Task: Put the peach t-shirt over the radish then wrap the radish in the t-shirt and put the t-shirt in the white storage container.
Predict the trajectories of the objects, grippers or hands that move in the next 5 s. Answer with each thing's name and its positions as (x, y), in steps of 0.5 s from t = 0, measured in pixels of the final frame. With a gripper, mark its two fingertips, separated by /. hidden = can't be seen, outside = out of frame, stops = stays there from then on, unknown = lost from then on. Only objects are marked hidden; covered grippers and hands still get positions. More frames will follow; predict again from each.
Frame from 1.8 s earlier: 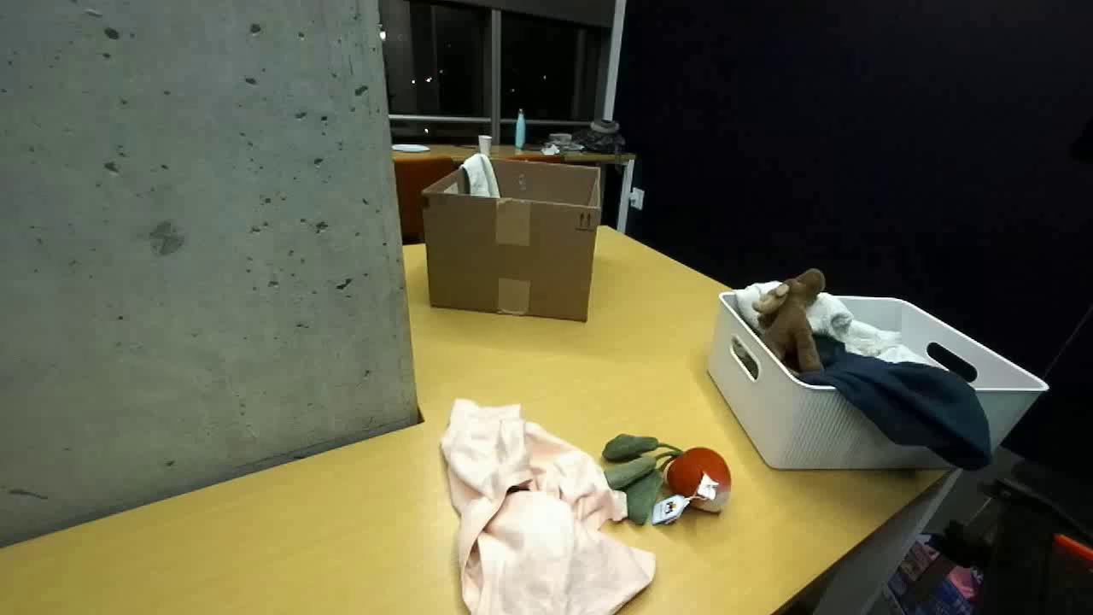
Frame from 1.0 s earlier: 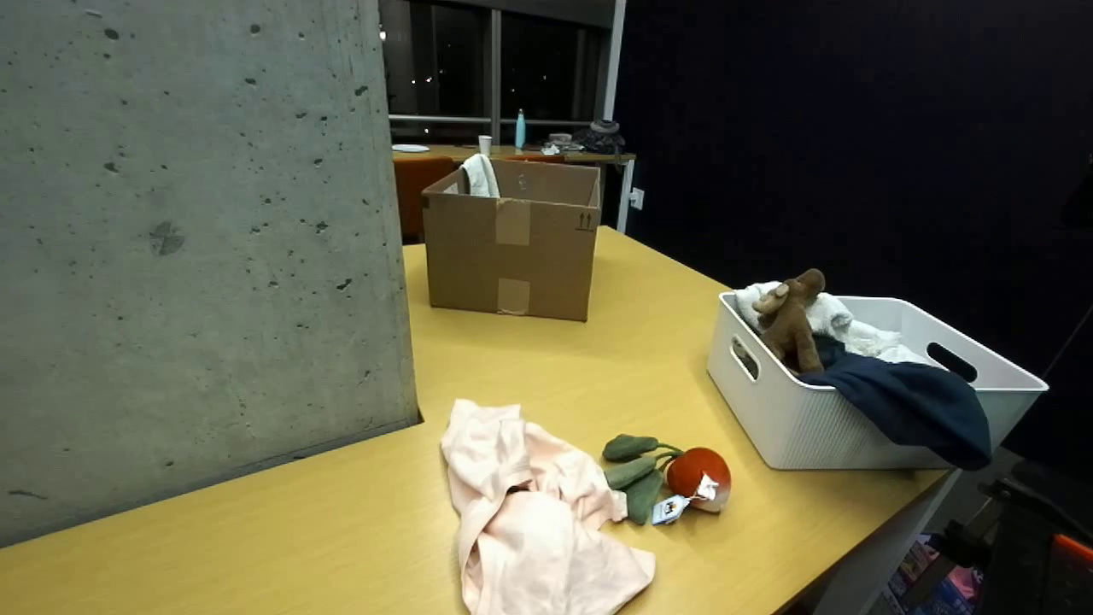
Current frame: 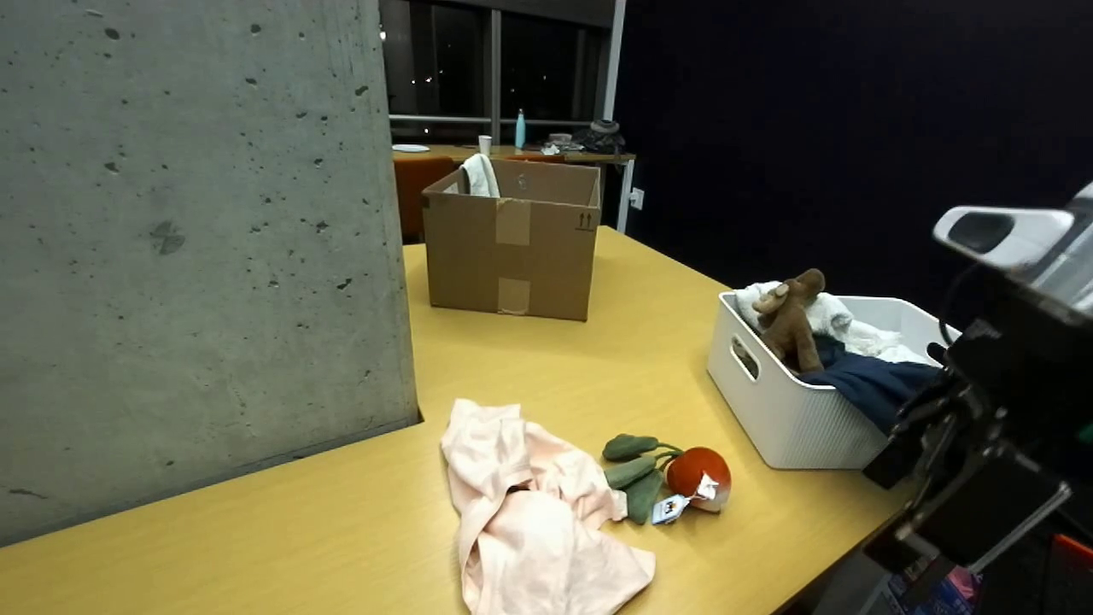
peach t-shirt: (536, 518) (536, 518) (536, 518) (536, 518) (535, 518) (535, 509) (552, 468) (576, 426) (650, 432) (719, 445) (744, 476)
gripper: (875, 479)/(881, 553) (729, 497)/(708, 565) (637, 497)/(609, 559) (589, 513)/(557, 578) (570, 540)/(551, 577) (542, 531)/(539, 535) (524, 433)/(521, 436) (606, 341)/(603, 343) (731, 323)/(729, 325) (821, 354)/(819, 357) (888, 410)/(876, 423)

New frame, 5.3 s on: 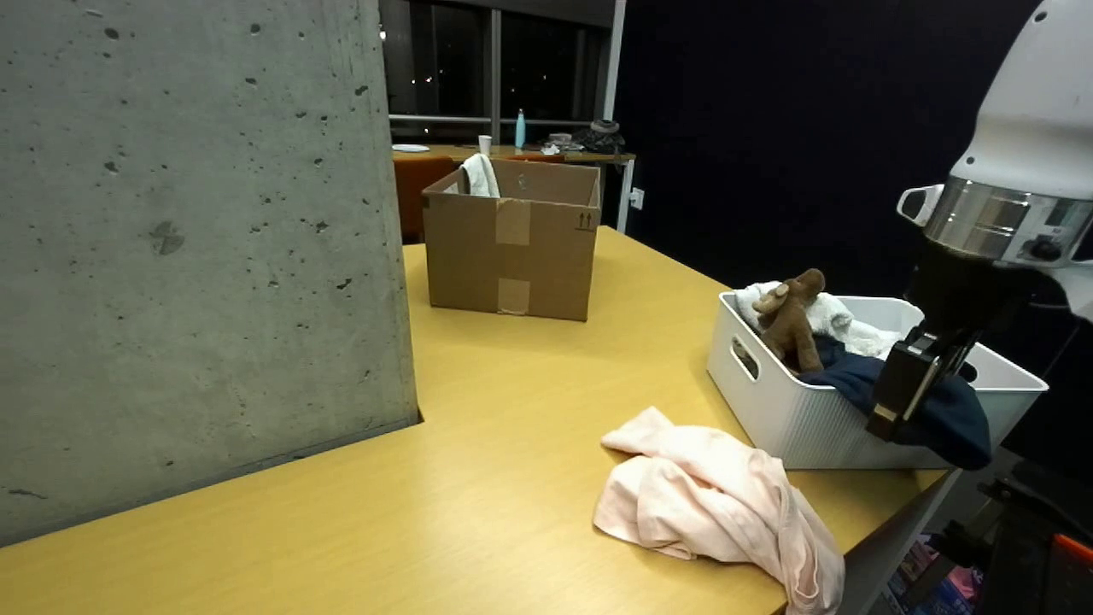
peach t-shirt: (722, 504) (724, 506) (724, 506) (724, 506) (718, 507) (710, 508) (681, 515) (619, 529) (588, 519) (570, 516) (569, 516)
gripper: (905, 408)/(879, 432) (883, 454)/(846, 484) (860, 464)/(820, 489) (808, 482)/(768, 507) (777, 496)/(739, 524) (763, 504)/(732, 531) (721, 517)/(710, 528) (649, 525)/(639, 535) (599, 489)/(588, 498) (604, 475)/(572, 501) (645, 447)/(601, 480)

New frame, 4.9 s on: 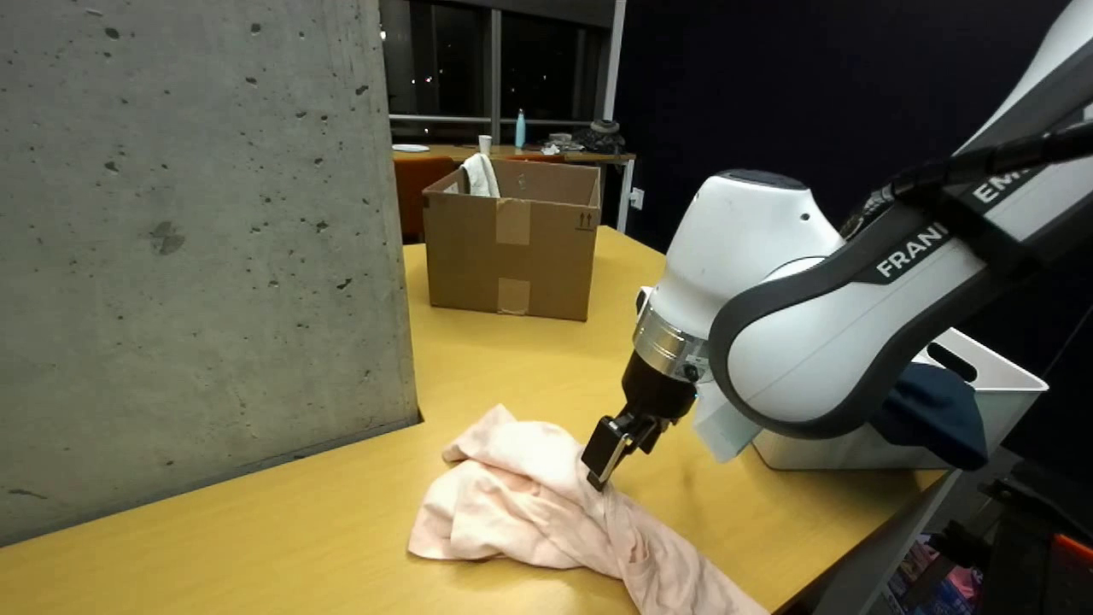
gripper: (638, 449)/(595, 484) (652, 442)/(609, 472) (618, 437)/(570, 455) (594, 461)/(560, 474) (583, 454)/(577, 456) (583, 442)/(582, 442) (622, 394)/(622, 394) (670, 402)/(659, 406) (662, 408)/(626, 424) (655, 471)/(611, 504) (630, 478)/(586, 516)

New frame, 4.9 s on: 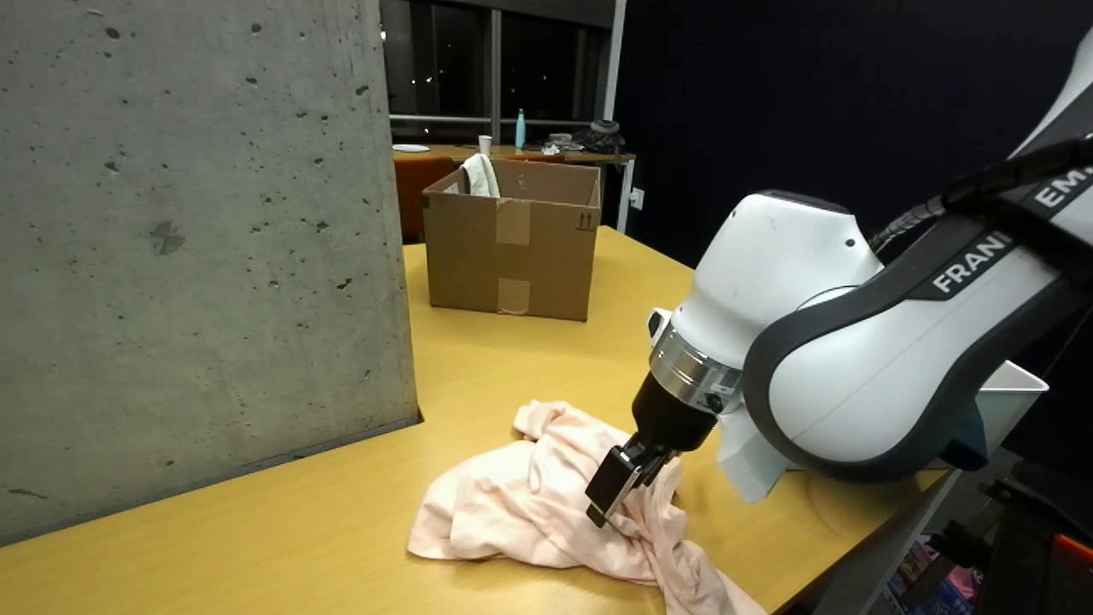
peach t-shirt: (577, 507) (577, 507) (577, 507) (576, 509) (568, 505) (586, 399) (620, 369) (626, 410) (618, 389) (602, 427) (615, 478)
gripper: (640, 480)/(597, 518) (604, 463)/(559, 499) (588, 470)/(544, 505) (572, 488)/(551, 504) (557, 469)/(548, 476) (588, 346)/(579, 350) (634, 316)/(625, 321) (638, 365)/(629, 371) (641, 319)/(633, 321) (628, 353)/(624, 352) (634, 509)/(635, 508)

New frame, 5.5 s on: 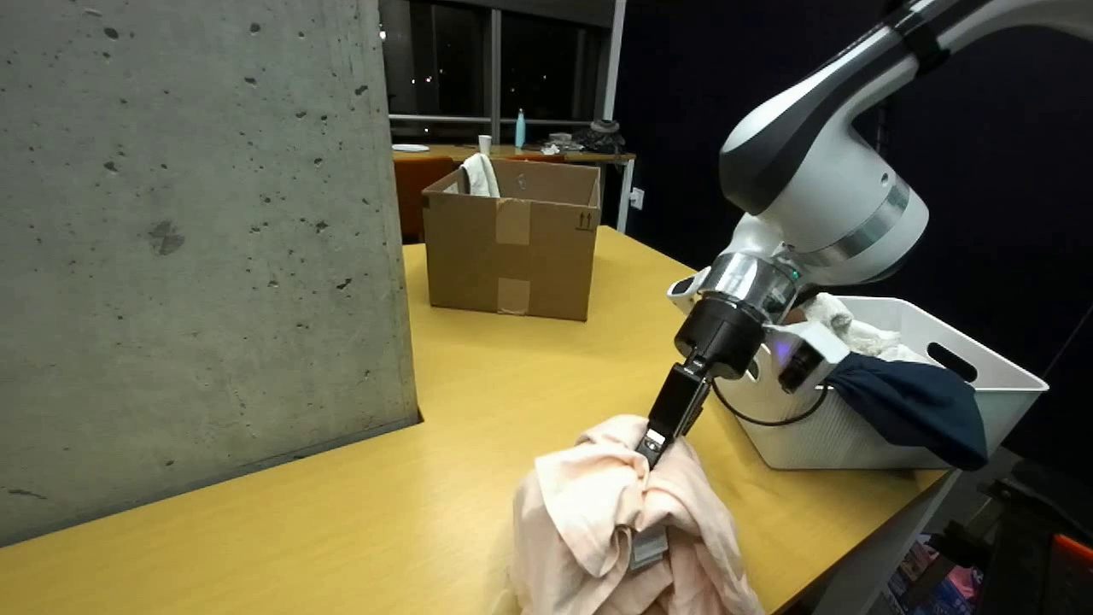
peach t-shirt: (628, 533) (633, 528) (637, 524) (641, 522) (644, 519) (646, 518) (646, 518) (646, 518) (645, 518) (639, 517) (625, 504)
gripper: (642, 477)/(641, 476) (635, 468)/(630, 471) (660, 473)/(653, 479) (684, 440)/(659, 462) (722, 398)/(681, 427) (793, 452)/(753, 489) (811, 548)/(771, 598) (803, 592)/outside (766, 597)/outside (737, 606)/outside (711, 567)/(708, 570)

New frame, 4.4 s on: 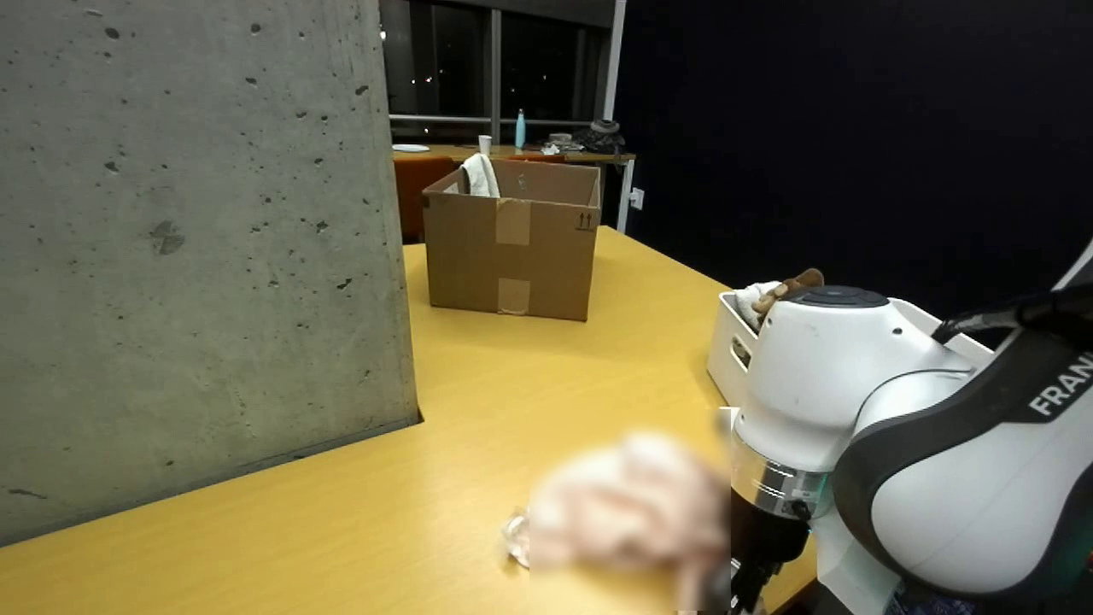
peach t-shirt: (642, 519) (628, 506) (607, 479) (592, 460) (584, 458) (578, 459) (571, 461) stops
gripper: (742, 605)/outside (715, 582)/(711, 587) (696, 510)/(693, 513) (671, 463)/(665, 466) (666, 388)/(663, 389) (666, 380)/(662, 381) (612, 402)/(609, 403) (579, 445)/(575, 447) (570, 444)/(553, 454) (593, 366)/(551, 385) (683, 378)/(640, 401)

